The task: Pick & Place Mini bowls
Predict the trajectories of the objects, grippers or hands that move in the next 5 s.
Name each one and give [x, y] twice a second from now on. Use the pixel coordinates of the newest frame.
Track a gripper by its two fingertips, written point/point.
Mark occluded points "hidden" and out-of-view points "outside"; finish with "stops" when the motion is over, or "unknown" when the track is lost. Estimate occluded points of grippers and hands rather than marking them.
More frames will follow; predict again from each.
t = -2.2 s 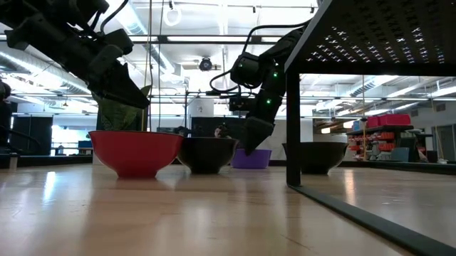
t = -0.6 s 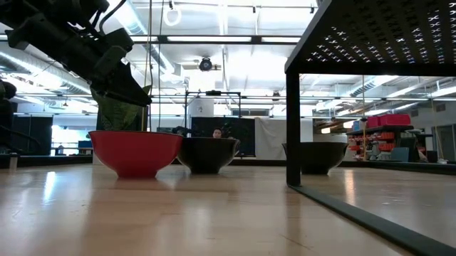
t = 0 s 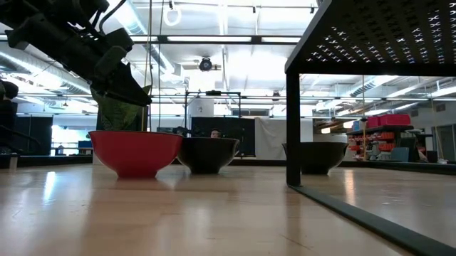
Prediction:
robot's right gripper: outside outside outside outside outside [280, 90]/[280, 90] [325, 130]/[323, 132] [325, 141]/[313, 142] [319, 151]/[311, 150] [321, 157]/[313, 154] [318, 156]/[316, 155]

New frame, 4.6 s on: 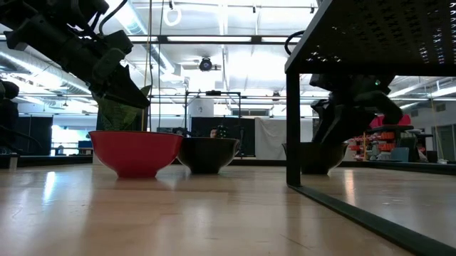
black bowl: [315, 157] [308, 156] [309, 91] hidden hidden hidden hidden hidden hidden hidden hidden
robot's right gripper: [320, 156]/[312, 154] [315, 154]/[314, 154] [312, 86]/[312, 86] outside outside outside outside outside outside outside outside

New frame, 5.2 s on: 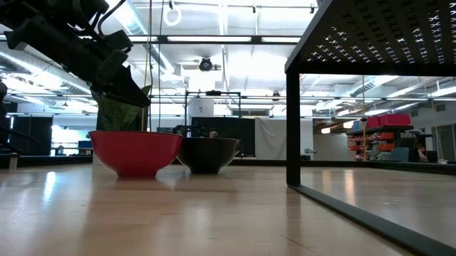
red bowl: [136, 153] [136, 153] [136, 153] [136, 153] [136, 153] [138, 153] [141, 154] [138, 152] [143, 134] [172, 81] [198, 36]
robot's left gripper: [145, 104]/[149, 103] [145, 104]/[149, 103] [145, 105]/[149, 103] [140, 75]/[132, 67] [106, 116]/[85, 116] [115, 144]/[96, 149] [113, 135]/[99, 136] [112, 138]/[103, 140] [111, 128]/[109, 128] [158, 53]/[158, 53] [183, 5]/[182, 4]
robot's right gripper: outside outside outside [244, 41]/[244, 41] [254, 67]/[254, 68] [256, 69]/[256, 69] [256, 68]/[257, 69] [256, 69]/[257, 69] [257, 65]/[257, 65] [243, 1]/[243, 2] outside

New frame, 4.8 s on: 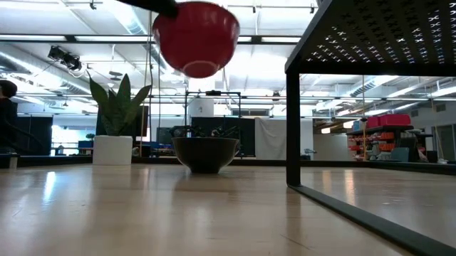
red bowl: [197, 38] [201, 31] [207, 31] [213, 31] hidden hidden hidden hidden hidden hidden hidden
robot's left gripper: [179, 14]/[179, 13] [183, 4]/[182, 4] [187, 0]/outside [190, 1]/[189, 1] outside [172, 22]/[171, 23] [174, 31]/[175, 32] stops
robot's right gripper: outside outside/[218, 3] [228, 18]/[219, 21] [229, 24]/[228, 24] [235, 36]/[234, 36] outside outside outside outside outside outside

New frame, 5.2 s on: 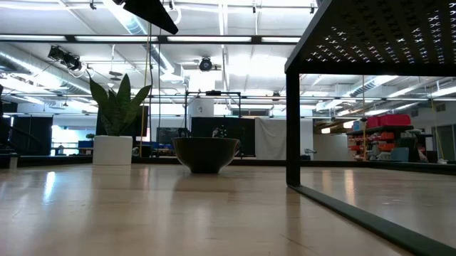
black bowl: [206, 154] [206, 154] [206, 154] [206, 154] [206, 154] [206, 154] [206, 154] [206, 154] [206, 154] [208, 153] [215, 150]
robot's left gripper: [176, 31]/[177, 32] [176, 31]/[177, 32] [176, 31]/[177, 32] [176, 32]/[176, 32] [176, 31]/[177, 32] [189, 40]/[187, 39] [201, 22]/[198, 16] [179, 113]/[177, 114] [187, 138]/[177, 144] [199, 142]/[195, 145] [208, 131]/[207, 132]
robot's right gripper: outside outside outside outside outside outside outside [229, 13]/[229, 13] [223, 31]/[223, 32] [250, 42]/[250, 43] [277, 22]/[277, 23]

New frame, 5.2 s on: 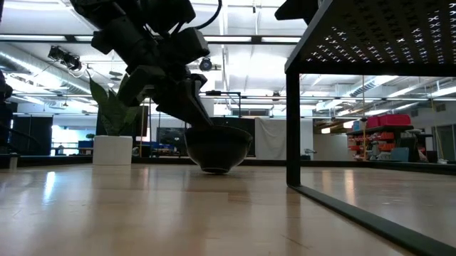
black bowl: [218, 149] [215, 153] [214, 155] [223, 135] [247, 64] [265, 22] [274, 12] [281, 4] hidden hidden hidden
robot's left gripper: [210, 128]/[210, 128] [207, 134]/[206, 135] [203, 146]/[198, 150] [204, 143]/[203, 144] [239, 52]/[239, 52] outside outside outside [215, 17]/[208, 10] [204, 70]/[201, 67] [203, 82]/[203, 77]
robot's right gripper: [277, 25]/[277, 26] [275, 26]/[275, 26] [275, 25]/[274, 26] [274, 24]/[274, 25] outside outside outside outside outside outside outside

